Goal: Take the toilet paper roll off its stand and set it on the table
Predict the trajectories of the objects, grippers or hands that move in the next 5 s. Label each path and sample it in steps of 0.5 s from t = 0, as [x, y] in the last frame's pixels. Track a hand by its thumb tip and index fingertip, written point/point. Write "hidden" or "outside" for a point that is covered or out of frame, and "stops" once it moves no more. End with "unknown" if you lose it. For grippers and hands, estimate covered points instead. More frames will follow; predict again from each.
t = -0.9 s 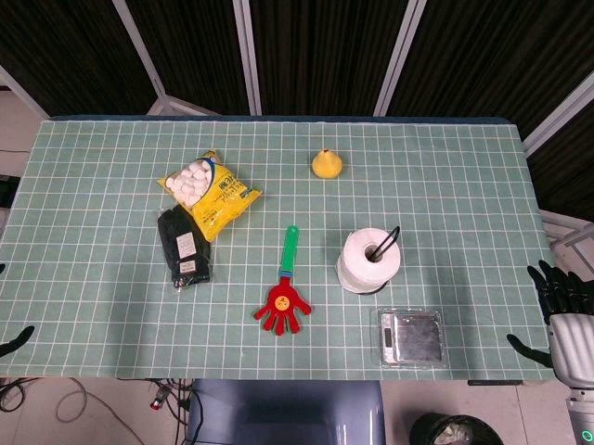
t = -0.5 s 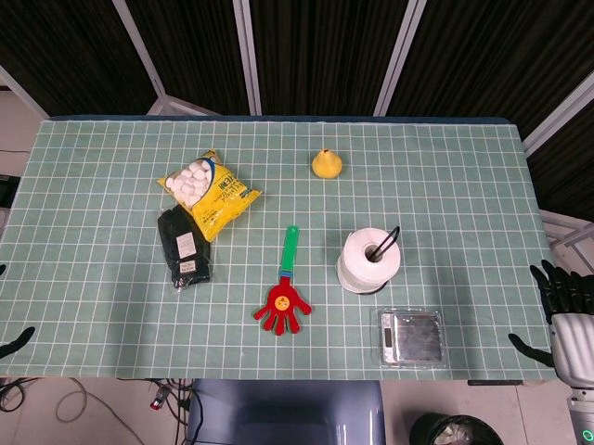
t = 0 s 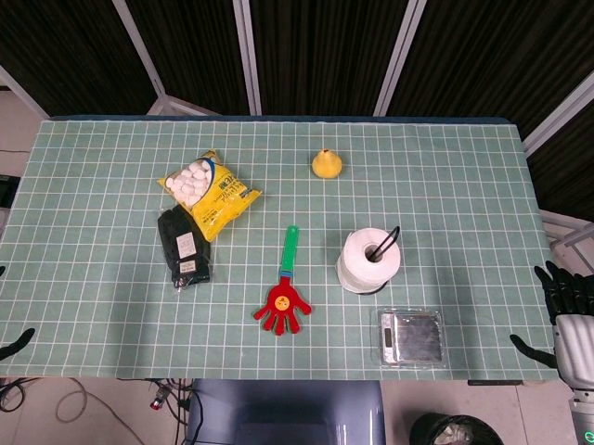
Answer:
white toilet paper roll: [368, 261] [368, 261] [368, 261] [368, 261] [368, 261] [367, 260] [361, 258] [357, 258] [354, 256] [356, 254] [368, 242]
black wire roll stand: [368, 261] [368, 261] [368, 261] [368, 261] [368, 261] [367, 261] [361, 259] [356, 258] [353, 256] [352, 253] [355, 251]
right robot hand: [511, 336]/[536, 267] [467, 323]/[494, 258] [423, 310]/[452, 249] [391, 299]/[421, 243] [373, 291]/[402, 237] [362, 285]/[392, 233] [352, 284]/[383, 231] [345, 282]/[377, 231] [343, 280]/[374, 229] [344, 275]/[376, 229] [356, 265]/[392, 219]

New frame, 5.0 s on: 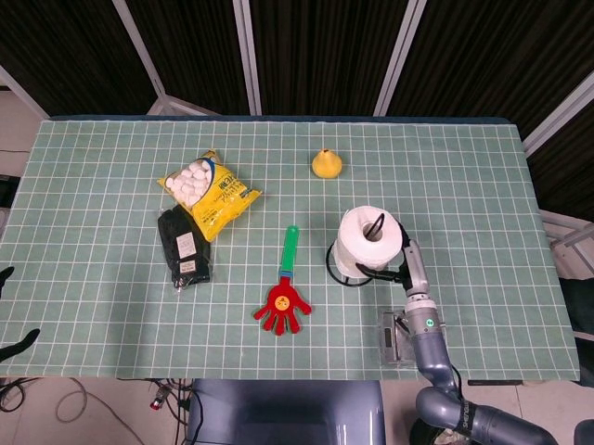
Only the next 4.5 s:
white toilet paper roll: [368, 242] [423, 197] [488, 158] [474, 205] [451, 248] [432, 261] [424, 262] stops
black wire roll stand: [355, 251] [381, 237] stops
right robot hand: [356, 265]/[392, 219] [408, 228]/[457, 173] [466, 191]/[525, 146] [458, 233]/[512, 187] [439, 270]/[484, 229] [420, 281]/[459, 241] [413, 283]/[448, 240] [425, 289]/[457, 235] [474, 294]/[508, 230] [508, 323]/[532, 254]

